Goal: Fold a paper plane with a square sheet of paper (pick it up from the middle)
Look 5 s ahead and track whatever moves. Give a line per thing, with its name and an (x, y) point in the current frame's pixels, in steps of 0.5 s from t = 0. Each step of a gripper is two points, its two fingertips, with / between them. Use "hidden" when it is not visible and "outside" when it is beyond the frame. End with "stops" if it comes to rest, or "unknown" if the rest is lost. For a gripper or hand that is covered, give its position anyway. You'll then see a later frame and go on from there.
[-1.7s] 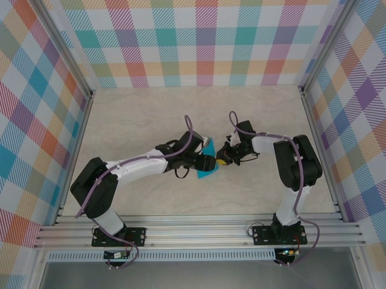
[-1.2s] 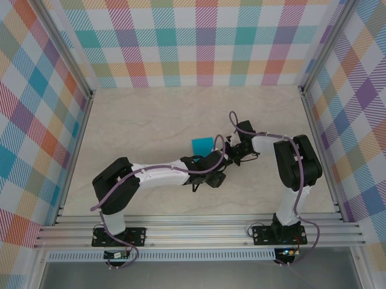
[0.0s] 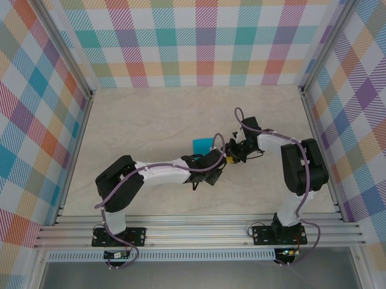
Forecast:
robot's left gripper: (212, 171)/(212, 171) (208, 167)/(208, 167) (208, 168)/(208, 168) (205, 167)/(205, 167) (199, 164)/(199, 164) (196, 166)/(196, 166) stops
robot's right gripper: (220, 156)/(223, 159) (215, 149)/(216, 150) (209, 148)/(210, 149) (208, 152)/(209, 152) stops

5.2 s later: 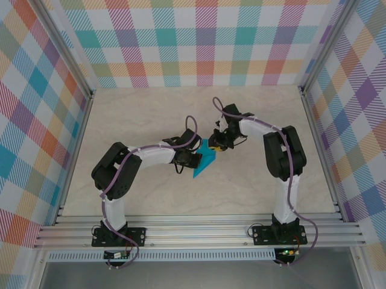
robot's right gripper: (210, 147)/(213, 148) (213, 166)/(213, 166) (198, 173)/(198, 173) (194, 173)/(194, 173) (195, 175)/(195, 175) (194, 172)/(194, 172) (195, 173)/(195, 173) (203, 165)/(203, 165) (202, 167)/(202, 167) (206, 162)/(206, 162) (207, 162)/(207, 162)

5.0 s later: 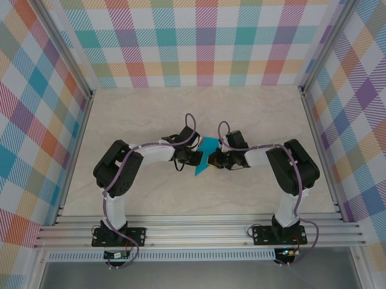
robot's left gripper: (198, 161)/(198, 161) (198, 161)/(198, 161) (198, 161)/(198, 161) (198, 161)/(198, 161) (198, 161)/(198, 161) (198, 161)/(198, 161) (198, 161)/(198, 161) (192, 161)/(199, 163) (201, 164)/(203, 164) (202, 170)/(202, 170) (201, 171)/(201, 171)
robot's right gripper: (208, 162)/(208, 162) (212, 155)/(212, 155) (214, 157)/(214, 157) (217, 152)/(217, 152) (217, 154)/(217, 154) (218, 154)/(218, 154) (210, 157)/(210, 157) (211, 159)/(211, 159) (211, 159)/(211, 159) (211, 159)/(211, 159) (207, 155)/(207, 155)

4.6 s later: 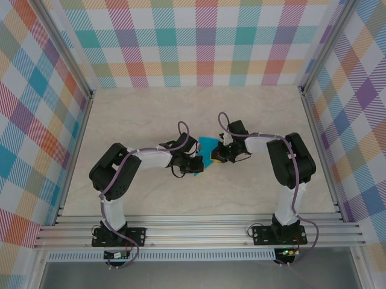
robot's left gripper: (202, 170)/(202, 170) (201, 171)/(201, 171) (200, 171)/(200, 171) (200, 172)/(200, 172) (200, 172)/(200, 172) (197, 174)/(197, 174) (193, 176)/(194, 176) (193, 168)/(194, 168) (196, 167)/(196, 167) (196, 168)/(196, 168) (193, 173)/(193, 173)
robot's right gripper: (211, 159)/(211, 159) (204, 156)/(204, 156) (206, 162)/(206, 162) (217, 153)/(217, 153) (204, 159)/(204, 159) (204, 164)/(204, 164) (204, 164)/(204, 164) (204, 164)/(204, 164) (205, 163)/(205, 163) (216, 157)/(216, 157) (215, 154)/(218, 156)

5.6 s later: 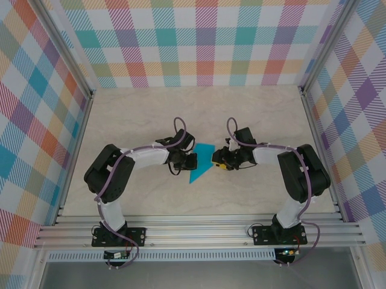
robot's left gripper: (194, 166)/(194, 166) (193, 167)/(193, 167) (193, 167)/(193, 167) (193, 167)/(193, 167) (193, 166)/(193, 166) (192, 166)/(192, 166) (192, 166)/(192, 166) (192, 166)/(192, 166) (189, 165)/(192, 164) (189, 168)/(199, 168) (190, 174)/(201, 176)
robot's right gripper: (211, 161)/(216, 165) (210, 163)/(215, 167) (208, 162)/(213, 166) (206, 158)/(211, 162) (209, 161)/(214, 165) (207, 157)/(212, 161) (208, 158)/(213, 163) (208, 159)/(212, 163) (204, 155)/(208, 158) (204, 152)/(208, 155) (203, 152)/(207, 155)

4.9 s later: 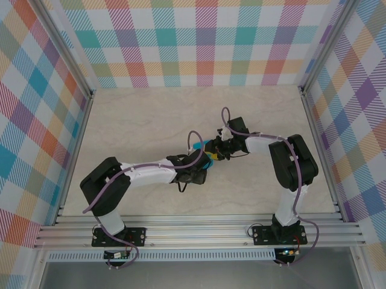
robot's left gripper: (191, 173)/(201, 176) (192, 172)/(201, 175) (192, 174)/(197, 175) (192, 174)/(197, 175) (194, 173)/(198, 174) (196, 174)/(197, 174) (199, 172)/(200, 172) (198, 173)/(198, 173) stops
robot's right gripper: (203, 152)/(207, 155) (203, 152)/(206, 155) (203, 151)/(206, 154) (203, 152)/(206, 155) (203, 152)/(206, 155) (205, 151)/(210, 155) (215, 148)/(219, 151) (208, 156)/(209, 157) (199, 157)/(200, 158) stops

